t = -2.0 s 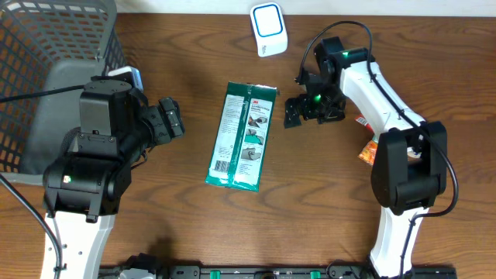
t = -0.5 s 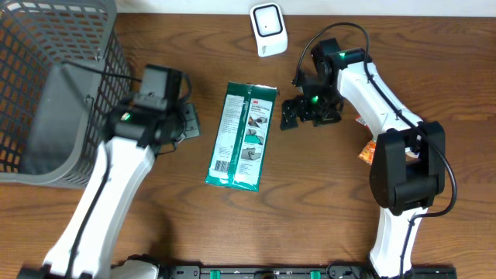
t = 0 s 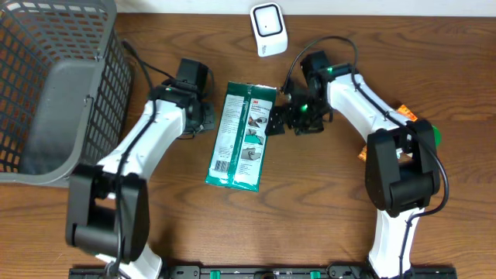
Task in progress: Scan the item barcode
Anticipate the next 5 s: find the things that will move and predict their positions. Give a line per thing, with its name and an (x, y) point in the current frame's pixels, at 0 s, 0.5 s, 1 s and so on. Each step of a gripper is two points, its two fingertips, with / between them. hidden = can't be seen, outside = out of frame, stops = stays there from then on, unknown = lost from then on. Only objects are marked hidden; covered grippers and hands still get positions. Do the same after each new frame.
green and white 3M packet: (242, 136) (243, 136) (249, 137) (256, 137) (262, 136) (270, 127) (287, 114) (303, 86) (302, 47) (249, 29) hidden
robot's left gripper: (201, 121)/(202, 121) (216, 137)/(217, 136) (236, 146)/(238, 146) (235, 146)/(238, 146) (235, 145)/(240, 144) (219, 130)/(224, 130) (180, 106)/(185, 104) (157, 115)/(169, 111) (134, 118)/(154, 109) (127, 120)/(158, 107) (127, 120)/(158, 107)
robot's right gripper: (267, 134)/(294, 134) (262, 134)/(288, 138) (254, 133)/(272, 139) (259, 142)/(267, 146) (263, 145)/(263, 145) (271, 141)/(271, 141) (291, 130)/(291, 130) (312, 100)/(312, 100) (317, 66)/(317, 66) (281, 54)/(281, 54) (256, 7)/(256, 7)

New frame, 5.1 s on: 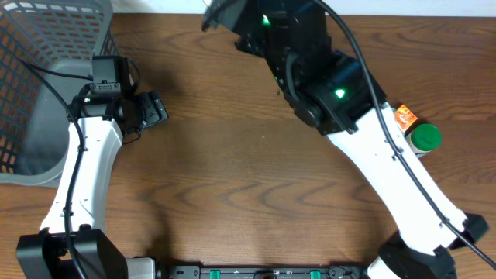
green and white 3M packet: hidden (244, 2) (241, 5) (243, 10) (262, 16) (281, 22) (311, 71) (314, 122) (315, 143) stops
robot's right gripper: outside outside (253, 0)/(253, 0) (246, 16)/(246, 16) (243, 24)/(243, 24) (264, 27)/(264, 27) (315, 92)/(315, 92) (316, 139)/(328, 137) (317, 136)/(351, 134) (317, 134)/(351, 132) (318, 125)/(354, 122)

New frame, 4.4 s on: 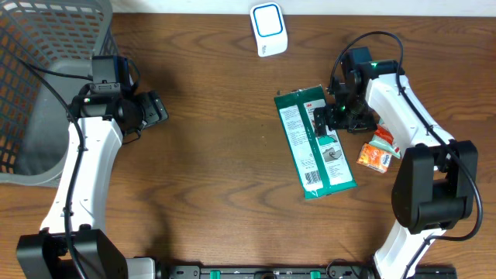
robot's left gripper: (127, 120)/(158, 107) (127, 120)/(158, 107) (127, 120)/(158, 107) (127, 120)/(158, 107) (127, 120)/(158, 107) (127, 120)/(158, 107) (127, 120)/(158, 107) (127, 120)/(158, 107) (127, 120)/(158, 107) (127, 120)/(158, 107) (115, 110)/(150, 96)
robot's right gripper: (317, 134)/(351, 132) (317, 132)/(351, 130) (356, 109)/(406, 100) (393, 192)/(451, 180) (379, 201)/(431, 191) (387, 156)/(445, 148) (366, 152)/(416, 145) (349, 162)/(391, 156) stops

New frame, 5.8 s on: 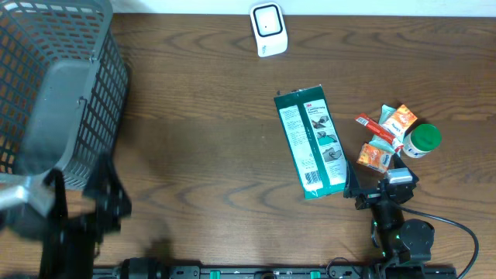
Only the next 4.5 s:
robot's left gripper: (68, 160)/(119, 149) (80, 189)/(129, 185) (63, 172)/(118, 177) (101, 153)/(143, 154) (120, 157)/(156, 153) (129, 162)/(166, 160) (137, 158)/(175, 164) stops

